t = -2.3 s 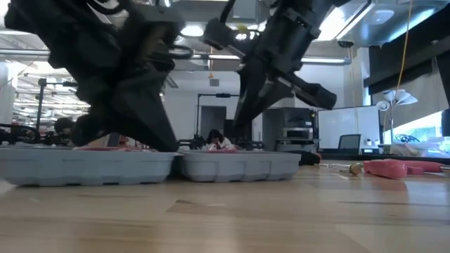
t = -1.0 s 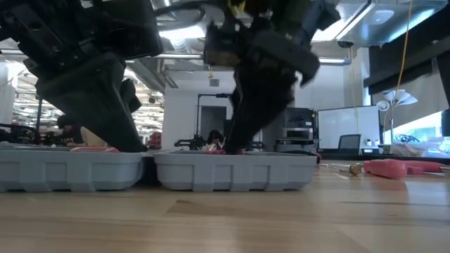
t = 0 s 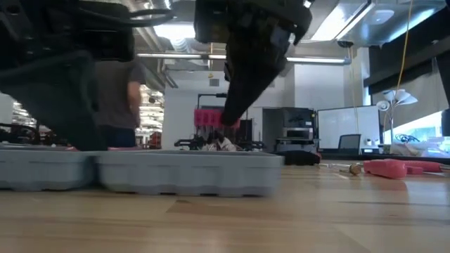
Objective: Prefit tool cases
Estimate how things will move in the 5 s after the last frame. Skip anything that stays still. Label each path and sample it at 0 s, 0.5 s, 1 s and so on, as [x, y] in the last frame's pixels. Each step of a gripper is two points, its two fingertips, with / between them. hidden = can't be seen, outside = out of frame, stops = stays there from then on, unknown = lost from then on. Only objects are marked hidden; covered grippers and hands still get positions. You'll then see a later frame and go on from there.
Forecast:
gray plastic tool case: [112, 171] [95, 170] [80, 169] [80, 169] [86, 168] [89, 168] [91, 167] [91, 167] [93, 167] [108, 169] [120, 171]
pink hex key set: [216, 122] [259, 128] [298, 136] [316, 156] [316, 169] stops
robot's left gripper: [90, 167]/[90, 167] [61, 165]/[61, 165] [63, 160]/[63, 160] [67, 160]/[67, 160] [74, 159]/[74, 159] [78, 150]/[78, 150] [151, 93]/[151, 93] [84, 108]/[84, 108] [38, 154]/[38, 154] [6, 159]/[6, 159] [40, 101]/[40, 101]
robot's right gripper: [228, 125]/[228, 125] [267, 103]/[268, 103] [298, 141]/[300, 142] [312, 150]/[314, 152] [312, 154]/[321, 159] [316, 128]/[324, 132] [274, 75]/[280, 82] [201, 74]/[201, 74] [202, 151]/[202, 151] [211, 157]/[211, 157] [171, 73]/[171, 73]

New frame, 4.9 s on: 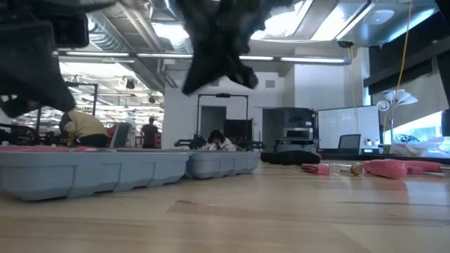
gray plastic tool case: [120, 171] [120, 171] [117, 173] [127, 176] [141, 179] [155, 183] [176, 186] [174, 186] [162, 193] [148, 193] [148, 192]
pink tape measure: [15, 150] [15, 150] [20, 151] [50, 152] [86, 153] [105, 154] hidden hidden [85, 155] [74, 155] [75, 155]
robot's left gripper: [68, 105]/[68, 105] [46, 126]/[46, 126] [35, 154]/[35, 154] [45, 165]/[45, 165] [53, 176]/[53, 176] [72, 166]/[72, 166] [64, 144]/[64, 144] [105, 155]/[105, 155] [69, 162]/[69, 162] [57, 169]/[57, 169] [67, 169]/[67, 169]
robot's right gripper: [186, 92]/[186, 92] [153, 75]/[153, 75] [158, 85]/[158, 85] [145, 114]/[162, 128] [146, 126]/[172, 142] [165, 139]/[188, 153] [179, 170]/[203, 176] [187, 178]/[191, 179] [157, 106]/[157, 107] [276, 141]/[276, 141] [182, 116]/[182, 116]

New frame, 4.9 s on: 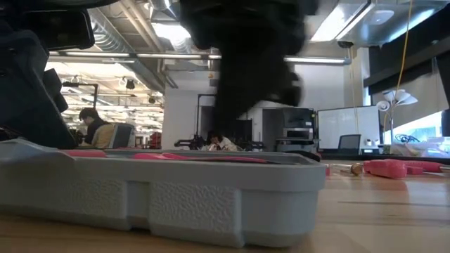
gray plastic tool case: [148, 193] [146, 189] [139, 180] [139, 180] [139, 180] [139, 179] [139, 179] [183, 183] [187, 181] stops
pink tape measure: [74, 155] [78, 155] [75, 153] [75, 153] [75, 153] [77, 153] [76, 153] [99, 134] [106, 146] [107, 150] [107, 150]
robot's left gripper: [65, 169]/[65, 169] [82, 160]/[82, 160] [102, 94]/[102, 94] [111, 128]/[111, 128] [112, 139]/[112, 139] [110, 139]/[110, 139] [89, 167]/[89, 167] [137, 141]/[137, 141] [155, 122]/[155, 122] [148, 117]/[148, 117] [81, 120]/[81, 120]
robot's right gripper: [216, 133]/[216, 133] [174, 132]/[174, 132] [176, 87]/[176, 87] [201, 78]/[201, 78] [195, 133]/[195, 133] [212, 165]/[212, 165] [211, 171]/[211, 171] [207, 170]/[207, 170] [198, 167]/[198, 167] [193, 107]/[193, 107] [167, 126]/[188, 139]

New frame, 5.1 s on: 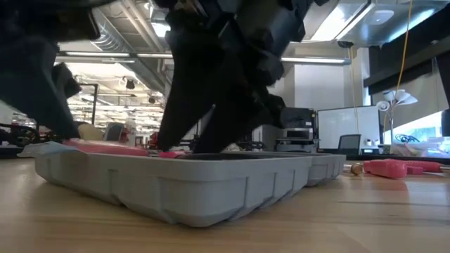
gray plastic tool case: [186, 181] [187, 179] [180, 178] [174, 175] [161, 176] [161, 176] [161, 176] [163, 176] [174, 177] [183, 177] [190, 178]
pink tape measure: [107, 150] [110, 132] [142, 141] [136, 141] [118, 142] [118, 142] [118, 142] [121, 142] [134, 142] [142, 143] [145, 144]
robot's left gripper: [75, 135]/[75, 135] [81, 152]/[81, 152] [112, 147]/[112, 147] [110, 145]/[110, 145] [90, 134]/[90, 134] [118, 84]/[118, 84] [128, 107]/[113, 100] [125, 130]/[102, 125] [130, 146]/[109, 144] [137, 151]/[125, 152] [133, 137]/[133, 137]
robot's right gripper: [168, 146]/[196, 161] [174, 153]/[198, 164] [183, 184]/[201, 190] [187, 165]/[190, 166] [182, 80]/[182, 80] [204, 63]/[204, 63] [289, 80]/[289, 80] [338, 47]/[338, 47] stops

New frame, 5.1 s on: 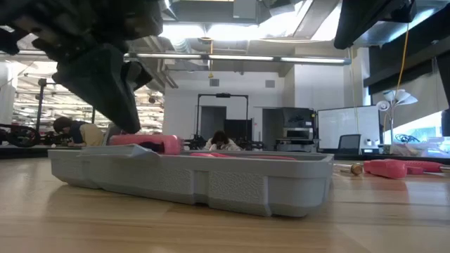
gray plastic tool case: [191, 179] [191, 179] [191, 179] [188, 179] [185, 179] [182, 179] [182, 177] [182, 175] [182, 174] [183, 174] [191, 173]
pink tape measure: [146, 145] [138, 145] [138, 145] [134, 145] [129, 145] [125, 145] [129, 145] [132, 145] [132, 145] [129, 143] [136, 130]
robot's left gripper: [138, 130]/[137, 130] [163, 78]/[153, 65] [147, 91]/[135, 64] [153, 131]/[140, 122] [145, 147]/[126, 142] [125, 152]/[97, 150] [138, 149]/[114, 145] [135, 155]/[106, 147] [125, 156]/[97, 153] [138, 161]/[116, 161] [149, 126]/[142, 125]
robot's right gripper: [339, 48]/[339, 48] [333, 47]/[333, 47] [331, 47]/[331, 47] [329, 47]/[329, 47] [327, 47]/[327, 47] [327, 47]/[327, 47] [327, 46]/[327, 46] [325, 46]/[325, 46] [322, 45]/[322, 45] stops

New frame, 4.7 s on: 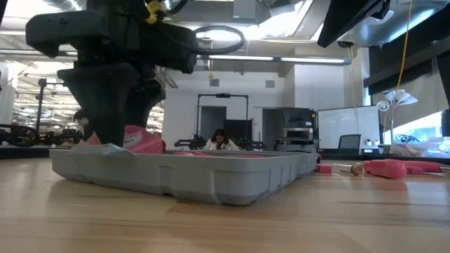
gray plastic tool case: [183, 174] [197, 172] [198, 172] [198, 172] [189, 173] [141, 179] [112, 183] stops
pink tape measure: [128, 143] [141, 122] [192, 54] [198, 33] [189, 5] [180, 15] [199, 41] [253, 107] [266, 146] [275, 164] [275, 164]
robot's left gripper: [137, 155]/[121, 156] [151, 108]/[147, 106] [192, 49]/[192, 45] [196, 21]/[197, 18] outside outside [189, 41]/[190, 39] [253, 105]/[256, 101] [257, 147]/[262, 142] [262, 138]/[273, 128] [225, 68]/[225, 67]
robot's right gripper: [321, 45]/[321, 45] [320, 45]/[320, 45] [340, 61]/[340, 61] [328, 137]/[328, 137] [277, 160]/[277, 160] [205, 126]/[205, 126] [324, 39]/[324, 39] [362, 24]/[362, 24] [360, 25]/[360, 25] [361, 26]/[361, 26] [349, 22]/[349, 22]

